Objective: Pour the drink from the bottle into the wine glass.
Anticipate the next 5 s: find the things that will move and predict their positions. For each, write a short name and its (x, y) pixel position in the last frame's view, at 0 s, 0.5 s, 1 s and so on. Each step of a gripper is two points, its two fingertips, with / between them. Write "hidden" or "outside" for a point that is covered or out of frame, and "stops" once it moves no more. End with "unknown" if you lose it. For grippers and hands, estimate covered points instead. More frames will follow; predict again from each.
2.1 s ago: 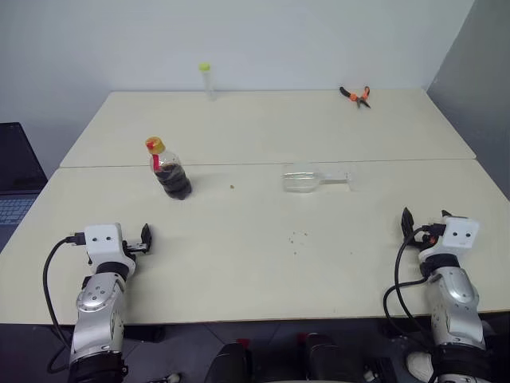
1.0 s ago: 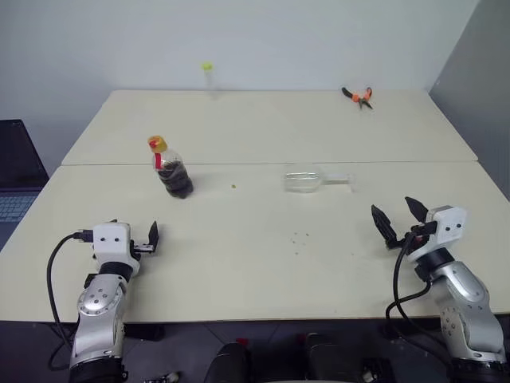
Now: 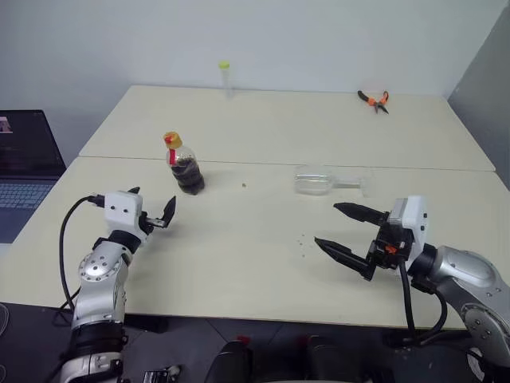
plastic drink bottle with red label: (186, 165) (185, 164) (184, 164) (186, 160) (230, 193) (274, 226) (276, 227) (279, 227) (284, 225) (289, 222) (293, 220)
yellow bottle cap: (172, 140) (171, 139) (171, 138) (178, 136) (229, 169) (280, 204) (283, 205) (285, 207) (293, 204) (300, 201) (306, 198)
left gripper: (139, 188)/(175, 195) (163, 172)/(195, 184) (170, 162)/(201, 173) (176, 160)/(202, 168) (229, 190)/(243, 202) (281, 221)/(286, 238) (284, 220)/(289, 236) (287, 219)/(292, 235) (291, 218)/(296, 234) (295, 217)/(300, 232) (298, 215)/(304, 231)
right gripper: (314, 238)/(333, 205) (303, 235)/(320, 199) (298, 234)/(315, 196) (295, 232)/(312, 194) (288, 226)/(307, 189) (280, 219)/(299, 185) (277, 213)/(290, 190) (276, 209)/(284, 194) (281, 209)/(293, 192) (286, 209)/(302, 191) (291, 207)/(312, 188)

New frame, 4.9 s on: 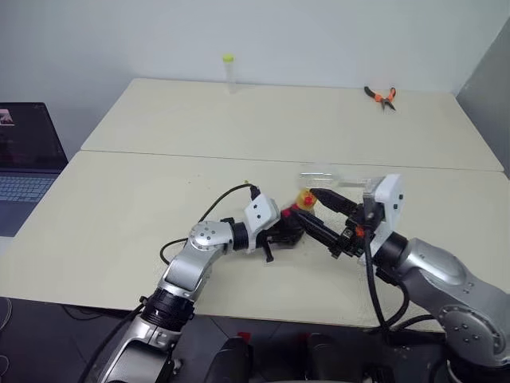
plastic drink bottle with red label: (293, 220) (294, 220) (294, 220) (294, 223) (295, 233) (299, 224) stops
yellow bottle cap: (306, 199) (306, 198) (307, 198) (307, 202) (308, 211) (312, 200) stops
left gripper: (298, 215)/(304, 231) (298, 215)/(304, 230) (298, 215)/(304, 230) (299, 219)/(304, 235) (301, 231)/(304, 248) (304, 216)/(309, 232) stops
right gripper: (290, 209)/(310, 190) (293, 202)/(310, 187) (295, 197)/(309, 186) (301, 203)/(310, 188) (316, 221)/(316, 193) (284, 195)/(311, 166) (306, 197)/(335, 171) (294, 198)/(321, 169) (304, 204)/(331, 178) (313, 210)/(337, 185) (299, 202)/(322, 184)

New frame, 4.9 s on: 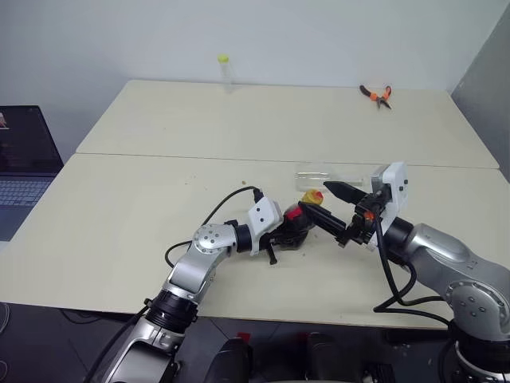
plastic drink bottle with red label: (299, 222) (299, 222) (300, 221) (301, 216) (299, 213) (244, 173) (190, 160) (178, 163) (179, 164) (174, 165) (172, 167)
yellow bottle cap: (312, 199) (313, 198) (344, 190) (391, 226) (403, 237) (396, 235) hidden hidden (402, 237) hidden hidden
left gripper: (303, 215)/(308, 231) (303, 215)/(308, 231) (304, 213)/(310, 229) (306, 208)/(315, 223) (304, 205)/(313, 219) (236, 157)/(257, 160) (175, 157)/(199, 159) (167, 171)/(202, 171) (171, 198)/(206, 204) (222, 188)/(247, 208) (244, 193)/(261, 222)
right gripper: (298, 203)/(324, 183) (302, 199)/(318, 190) (333, 190)/(349, 183) (380, 224)/(397, 222) (382, 237)/(412, 233) (350, 219)/(379, 197) (265, 229)/(282, 194) (257, 231)/(275, 195) (293, 225)/(316, 195) (335, 204)/(345, 174) (340, 190)/(345, 161)

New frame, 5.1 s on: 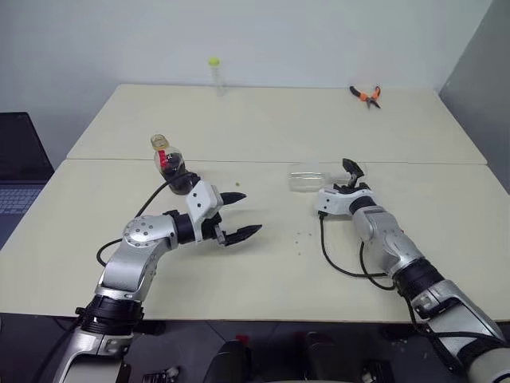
clear wine glass: (322, 178) (322, 175) (301, 161) (285, 172) (283, 177) (285, 179) (287, 181) (289, 181) (290, 180) (293, 182) (297, 182)
left gripper: (246, 195)/(262, 226) (225, 192)/(241, 222) (198, 189)/(215, 218) (196, 186)/(210, 217) (193, 185)/(206, 216) (192, 186)/(206, 217) (192, 187)/(206, 219) (193, 185)/(208, 218) (194, 182)/(212, 215) (165, 179)/(197, 195) (148, 179)/(185, 180)
right gripper: (339, 188)/(343, 159) (341, 177)/(343, 168) (309, 176)/(314, 173) (283, 192)/(290, 189) (278, 196)/(286, 194) (279, 198)/(287, 195) (279, 199)/(288, 197) (284, 216)/(299, 204) (298, 230)/(317, 209) (309, 251)/(325, 217) (300, 232)/(316, 198)

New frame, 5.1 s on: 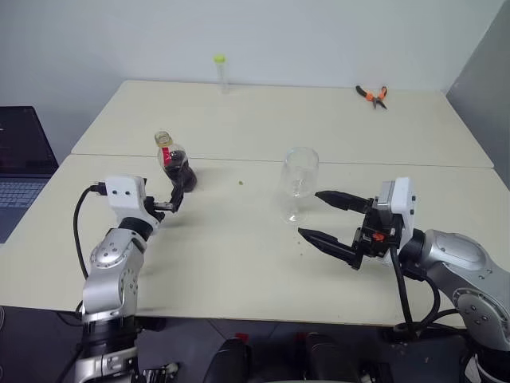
plastic drink bottle with red label: (176, 164) (177, 163) (180, 160) (214, 138) (244, 124) (260, 124) (267, 123) (268, 124) (267, 122) (266, 120) (265, 113)
left gripper: (144, 179)/(182, 177) (157, 167)/(192, 169) (167, 158)/(195, 160) (202, 131)/(225, 138) (237, 118)/(254, 120) (259, 121)/(267, 112) (271, 121)/(278, 108) (271, 123)/(279, 111) (269, 122)/(276, 110) (267, 120)/(274, 108) (264, 113)/(271, 100)
right gripper: (298, 228)/(315, 194) (294, 226)/(312, 191) (293, 220)/(314, 187) (298, 210)/(323, 181) (300, 199)/(327, 174) (296, 191)/(325, 166) (294, 189)/(323, 164) (294, 188)/(324, 164) (293, 187)/(324, 162) (294, 188)/(324, 164) (294, 191)/(324, 167)

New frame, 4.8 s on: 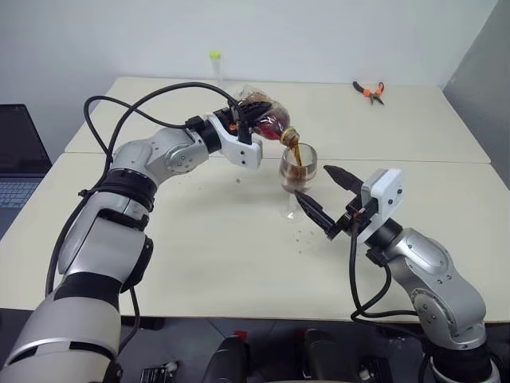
plastic drink bottle with red label: (265, 116) (264, 108) (262, 110) (266, 114) (266, 117) (222, 131) (191, 152) (186, 161) stops
left gripper: (265, 117)/(273, 104) (263, 109)/(269, 95) (261, 111)/(268, 97) (265, 115)/(272, 101) (263, 120)/(268, 105) (213, 135)/(229, 130) (177, 152)/(201, 153) (169, 163)/(200, 163) (164, 175)/(200, 174) (162, 189)/(198, 188) (159, 203)/(196, 203)
right gripper: (294, 190)/(324, 166) (294, 191)/(324, 168) (294, 191)/(324, 168) (293, 191)/(323, 168) (292, 192)/(322, 166) (282, 205)/(308, 174) (271, 220)/(293, 184) (266, 225)/(286, 187) (279, 221)/(301, 188) (316, 210)/(342, 193) (352, 199)/(383, 197)

